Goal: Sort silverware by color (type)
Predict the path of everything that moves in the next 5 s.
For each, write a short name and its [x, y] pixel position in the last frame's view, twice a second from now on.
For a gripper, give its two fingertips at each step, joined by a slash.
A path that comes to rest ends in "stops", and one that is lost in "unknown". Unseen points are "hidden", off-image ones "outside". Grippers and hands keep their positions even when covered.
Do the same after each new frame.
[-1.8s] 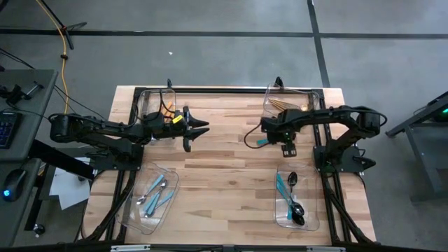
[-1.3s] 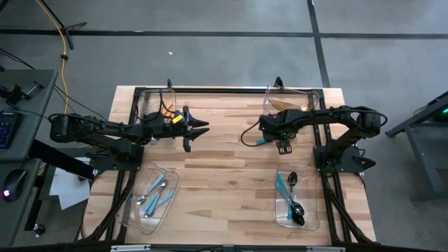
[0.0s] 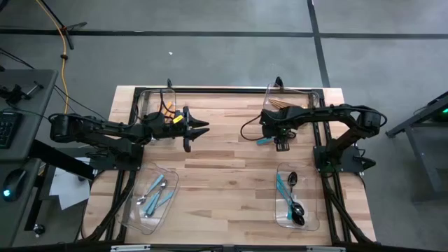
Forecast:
black spoon with teal handle: [277, 139] [277, 139] [277, 140] [277, 141] [275, 129] [266, 117] [250, 111] [237, 101] [238, 128] [252, 163] [267, 176]
robot's right gripper: [277, 140]/[276, 133] [278, 143]/[277, 137] [278, 142]/[278, 142] [277, 143]/[277, 143] [273, 134]/[273, 134] [274, 121]/[274, 121] [246, 109]/[246, 109] [232, 99]/[232, 99] [231, 125]/[231, 125] [245, 167]/[245, 167] [257, 177]/[257, 177]

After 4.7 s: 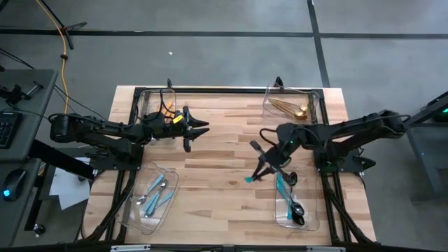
black spoon with teal handle: [259, 176] [273, 176] [284, 176] [288, 180] [292, 184] [295, 188] [293, 191] [294, 194] [294, 195] stops
robot's right gripper: [252, 178]/[252, 178] [266, 176]/[266, 176] [292, 180]/[292, 180] [303, 181]/[303, 181] [299, 183]/[299, 183] [299, 182]/[299, 182] [297, 186]/[297, 186] [298, 190]/[298, 190] [295, 191]/[295, 191] stops

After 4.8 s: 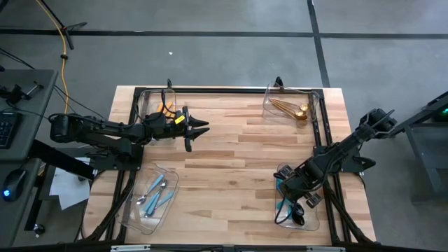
black spoon with teal handle: [293, 197] [291, 198] [290, 199] [288, 199] [287, 199] [286, 199] stops
robot's right gripper: [294, 193]/[294, 193] [293, 194]/[293, 194] [291, 195]/[291, 195] [289, 196]/[289, 196] [288, 196]/[288, 195] [287, 197]/[286, 196] [286, 198]/[285, 197] [284, 195]/[283, 194] [283, 193]/[282, 190] stops

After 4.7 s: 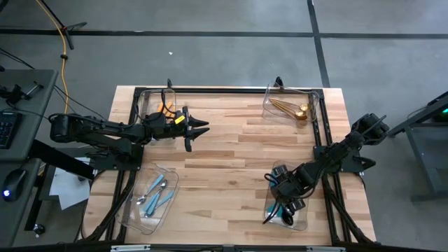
robot's right gripper: [284, 196]/[280, 187] [284, 196]/[280, 187] [284, 196]/[280, 186] [286, 184]/[284, 174] [275, 171]/[276, 160] [244, 147]/[247, 137] [234, 132]/[234, 121] [238, 124]/[240, 114] [236, 134]/[234, 124] [235, 135]/[234, 126] [234, 129]/[234, 128]

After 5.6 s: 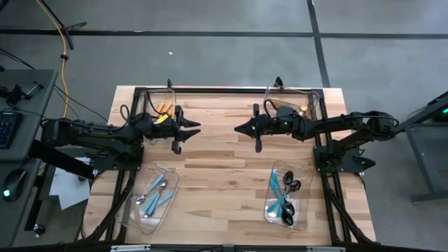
robot's left gripper: [202, 125]/[201, 130] [199, 128]/[199, 128] [191, 134]/[191, 134] [180, 138]/[180, 138] [176, 140]/[176, 140] [176, 150]/[176, 151] [175, 143]/[175, 143] stops
robot's right gripper: [234, 129]/[234, 129] [235, 128]/[235, 128] [235, 129]/[235, 129] [235, 129]/[235, 129] [235, 130]/[235, 130] [235, 131]/[235, 131] [236, 132]/[236, 132] [236, 133]/[236, 133] [241, 138]/[241, 138] [269, 138]/[269, 138] [282, 132]/[282, 132]

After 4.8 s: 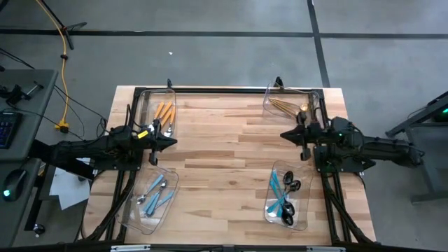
robot's right gripper: [279, 135]/[279, 135] [280, 138]/[280, 138] [278, 146]/[278, 146] [279, 154]/[279, 154] stops

